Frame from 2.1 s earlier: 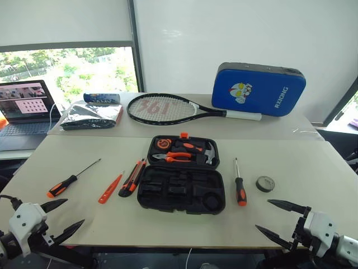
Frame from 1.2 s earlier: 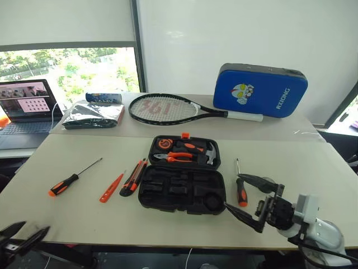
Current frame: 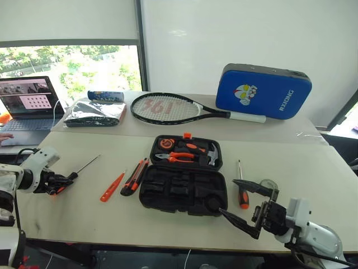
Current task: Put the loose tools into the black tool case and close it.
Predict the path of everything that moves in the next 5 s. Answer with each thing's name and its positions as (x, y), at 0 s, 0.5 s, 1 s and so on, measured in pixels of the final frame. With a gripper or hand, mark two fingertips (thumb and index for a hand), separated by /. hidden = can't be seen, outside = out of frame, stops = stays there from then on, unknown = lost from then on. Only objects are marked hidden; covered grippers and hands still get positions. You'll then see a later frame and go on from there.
black and orange screwdriver: (73, 177) (152, 155) (175, 168) (176, 169) (176, 172) (176, 175) (177, 176) (180, 173) (181, 170) (181, 168) (182, 167)
left gripper: (70, 179)/(73, 183) (147, 153)/(149, 159) (169, 165)/(170, 170) (169, 166)/(170, 171) (169, 169)/(170, 174) (169, 172)/(169, 178) (170, 173)/(170, 179) (174, 171)/(174, 177) (176, 168)/(176, 173) (178, 165)/(178, 170) (180, 163)/(179, 166)
right gripper: (232, 180)/(218, 208) (258, 189)/(242, 215) (259, 191)/(240, 214) (259, 191)/(238, 213) (258, 190)/(237, 213) (258, 190)/(236, 213) (257, 189)/(236, 212) (254, 188)/(233, 212) (252, 190)/(231, 213) (251, 191)/(230, 215) (250, 192)/(229, 216)
human hand: (8, 138)/(13, 136) (19, 137)/(26, 134) outside outside outside outside outside outside outside outside outside

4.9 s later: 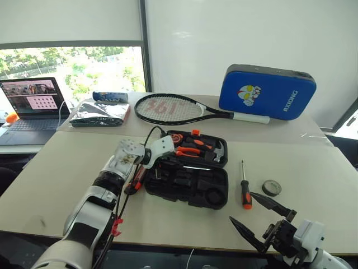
black and orange screwdriver: (245, 186) (245, 186) (242, 185) (244, 186) (244, 186) (243, 185) (227, 178) (193, 175) stops
left gripper: (180, 163)/(179, 166) (180, 163)/(178, 166) (174, 164)/(173, 168) (116, 180)/(118, 204) (123, 178)/(127, 203) (126, 178)/(132, 204) (128, 179)/(135, 204) (131, 178)/(138, 203) stops
right gripper: (249, 192)/(229, 216) (251, 192)/(230, 215) (263, 189)/(241, 210) (295, 218)/(268, 229) (262, 194)/(241, 200) (249, 189)/(240, 193) (234, 180)/(229, 185) (205, 173)/(202, 180) (203, 170)/(203, 180) (203, 168)/(204, 181) (198, 170)/(196, 176)

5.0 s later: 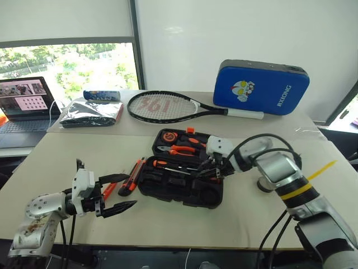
orange voltage tester pen: (111, 188) (109, 188) (106, 189) (109, 188) (111, 188) (110, 186) (110, 174) (158, 171) (169, 174) stops
left gripper: (130, 176)/(138, 201) (130, 178)/(137, 202) (115, 183)/(125, 205) (66, 194)/(83, 208) (86, 179)/(103, 189) (103, 184)/(112, 189) (107, 174)/(111, 178) (151, 169)/(152, 174) (162, 171)/(162, 176) stops
right gripper: (198, 170)/(196, 176) (191, 172)/(189, 176) (194, 173)/(192, 181) (224, 172)/(219, 201) (223, 169)/(216, 203) (214, 169)/(210, 202) (223, 175)/(217, 209) (230, 180)/(222, 211) (231, 182)/(221, 213) (229, 180)/(218, 212) (227, 180)/(217, 211)

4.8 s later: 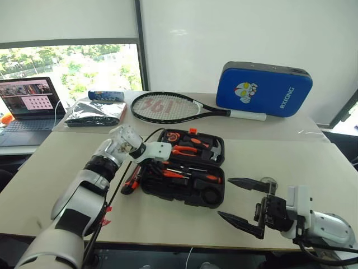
orange and black utility knife: (135, 176) (136, 176) (137, 175) (137, 175) (138, 175) (134, 177) (137, 176) (136, 176) (135, 175) (130, 166) (154, 174)
left gripper: (163, 170)/(162, 177) (165, 169)/(164, 175) (166, 168)/(165, 173) (168, 169)/(166, 173) (169, 169)/(167, 173) (143, 165)/(143, 174) (95, 179)/(105, 193) (101, 179)/(116, 192) (127, 173)/(140, 180) (126, 164)/(136, 171) (149, 171)/(154, 181)
right gripper: (227, 179)/(217, 211) (227, 180)/(217, 211) (227, 181)/(217, 212) (227, 182)/(217, 212) (226, 182)/(217, 212) (231, 180)/(221, 209) (232, 177)/(223, 207) (227, 175)/(219, 205) (225, 174)/(216, 203) (227, 174)/(217, 204) (230, 176)/(219, 206)

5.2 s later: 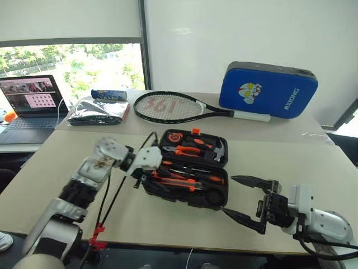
orange and black utility knife: (173, 182) (174, 187) (174, 188) (176, 190) (177, 191) (178, 191) (177, 190) (174, 189) stops
black electrical tape roll: (272, 188) (273, 188) (271, 187) (272, 187) (273, 188) (273, 189) (271, 187) (268, 185) (270, 186) (265, 184) (226, 174)
left gripper: (166, 180)/(169, 191) (167, 182)/(165, 192) (170, 179)/(167, 194) (180, 171)/(173, 193) (176, 182)/(173, 186) (177, 183)/(175, 187) (172, 182)/(170, 188) (148, 178)/(148, 197) (140, 177)/(141, 204) (147, 179)/(147, 207) (149, 180)/(149, 207)
right gripper: (230, 177)/(220, 207) (232, 180)/(221, 210) (234, 178)/(223, 208) (234, 179)/(223, 208) (232, 180)/(221, 208) (232, 181)/(221, 210) (238, 185)/(227, 212) (266, 189)/(253, 213) (275, 184)/(264, 202) (263, 186)/(257, 195) (226, 176)/(222, 184)

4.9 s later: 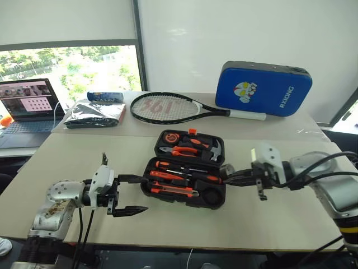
black and orange screwdriver: (181, 168) (182, 168) (184, 168) (184, 168) (182, 169) (181, 174) (181, 179) (180, 183) stops
black and orange screwdriver: (196, 175) (197, 176) (199, 176) (199, 176) (197, 177) (197, 183) (198, 187) (198, 192) stops
orange voltage tester pen: (168, 176) (170, 176) (171, 176) (171, 176) (169, 178) (169, 184) (169, 189) (168, 195) stops
orange and black utility knife: (173, 189) (175, 190) (176, 190) (176, 191) (175, 192) (175, 199) (175, 205) (175, 211) (175, 212) stops
black electrical tape roll: (227, 172) (223, 182) (218, 191) (215, 197) (214, 198) (216, 204) (218, 210) (219, 215) stops
black tool case: (185, 169) (186, 169) (188, 170) (189, 170) (186, 171) (187, 175) (187, 180) (187, 184) stops
left gripper: (149, 180)/(149, 208) (148, 178)/(149, 205) (147, 176)/(150, 202) (143, 169)/(147, 189) (142, 164)/(143, 167) (146, 179)/(145, 184) (149, 169)/(148, 174) (152, 159)/(151, 163) (158, 160)/(157, 164) stops
right gripper: (227, 175)/(223, 182) (223, 180)/(221, 191) (218, 184)/(220, 201) (228, 181)/(229, 197) (233, 173)/(232, 176) (227, 177)/(227, 180) (225, 170)/(225, 173) (222, 163)/(223, 166) (220, 166)/(220, 170) stops

